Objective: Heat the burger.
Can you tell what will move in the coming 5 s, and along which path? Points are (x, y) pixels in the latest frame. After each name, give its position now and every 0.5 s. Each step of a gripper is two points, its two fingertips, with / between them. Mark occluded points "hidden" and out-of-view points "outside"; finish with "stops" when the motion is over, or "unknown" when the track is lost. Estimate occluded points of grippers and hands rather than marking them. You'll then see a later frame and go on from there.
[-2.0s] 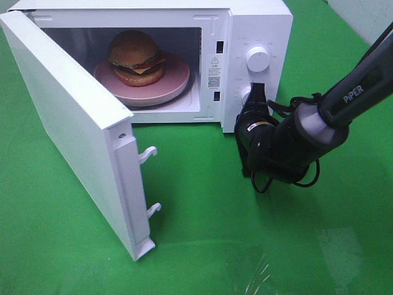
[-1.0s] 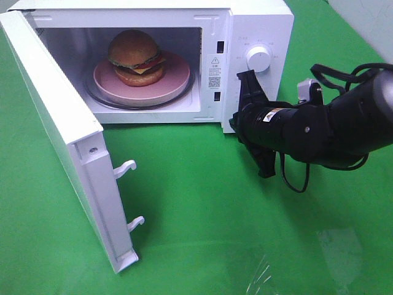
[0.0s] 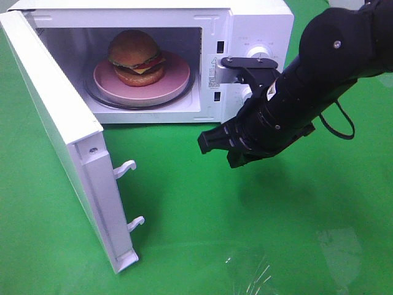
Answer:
right gripper: (203, 147)/(232, 163) (230, 156)/(238, 162) (231, 150)/(236, 156) (231, 145)/(234, 150) (210, 119)/(211, 129) (183, 108)/(182, 121) (169, 103)/(168, 119) (160, 99)/(159, 116) (152, 96)/(151, 115) (142, 96)/(141, 114) (140, 98)/(140, 106)

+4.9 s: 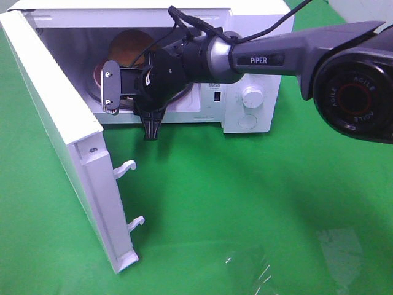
pink plate: (142, 77) (147, 81) (149, 82) (148, 82) (141, 76) (144, 90) (163, 100) (194, 111) (235, 124) (281, 125) (327, 128)
burger: (136, 58) (140, 60) (142, 62) (139, 62) (131, 57) (131, 68) (150, 77) (180, 83) (218, 93) (260, 88) (307, 90)
right gripper: (140, 97)/(140, 106) (140, 101)/(140, 106) (145, 103)/(145, 108) (150, 103)/(150, 108) (155, 96)/(155, 101) (170, 111)/(170, 116) (195, 122)/(195, 128) (231, 135)/(231, 141) (264, 157)/(265, 168) (306, 167)/(309, 182) outside

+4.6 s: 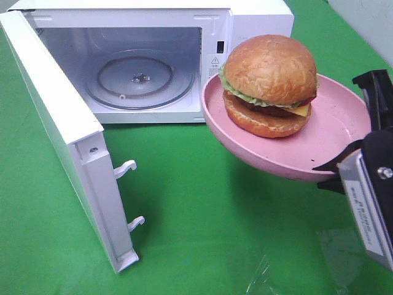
pink plate: (290, 124) (336, 129) (382, 133) (392, 135) (392, 147) (392, 147) (392, 157) (392, 171) (392, 184) (392, 197) (392, 208)
burger: (269, 86) (317, 91) (365, 96) (392, 100) hidden hidden hidden hidden hidden (392, 181) (392, 190)
right gripper: (314, 168)/(319, 184) outside outside outside (392, 169)/(392, 178) (392, 159)/(392, 167) (392, 163)/(392, 171) (392, 171)/(392, 179) (381, 181)/(378, 188) (361, 191)/(357, 199) (350, 201)/(346, 209)

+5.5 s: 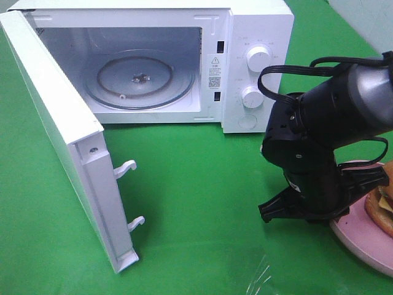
right gripper: (341, 211)/(336, 220) (330, 194)/(307, 200) (318, 176)/(278, 181) (340, 174)/(296, 173) (363, 171)/(314, 165) (389, 190)/(371, 178) outside outside outside outside outside

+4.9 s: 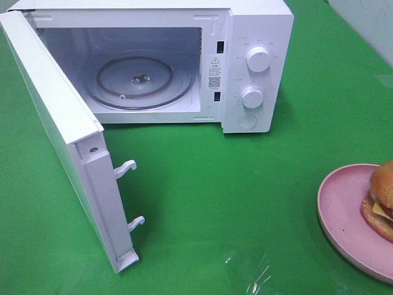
white microwave door: (70, 133) (70, 133) (70, 133) (70, 133) (70, 133) (70, 133) (70, 133) (70, 133) (70, 133) (75, 130) (96, 109)
left gripper: outside outside outside outside outside outside outside outside (18, 120)/(25, 145) (40, 113)/(47, 134) (76, 101)/(88, 119)

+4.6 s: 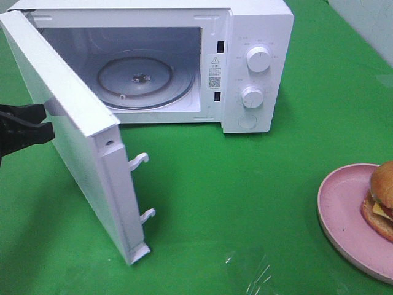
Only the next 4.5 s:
white microwave door: (76, 129) (101, 104) (124, 81) (125, 76) stops
left gripper: (45, 112)/(53, 131) (84, 99)/(96, 117) (122, 86)/(139, 102) (151, 77)/(169, 90) (176, 82)/(194, 93) (195, 88)/(208, 102) (211, 95)/(215, 115) (198, 137)/(191, 168) (147, 144)/(135, 184) (52, 134)/(54, 185)

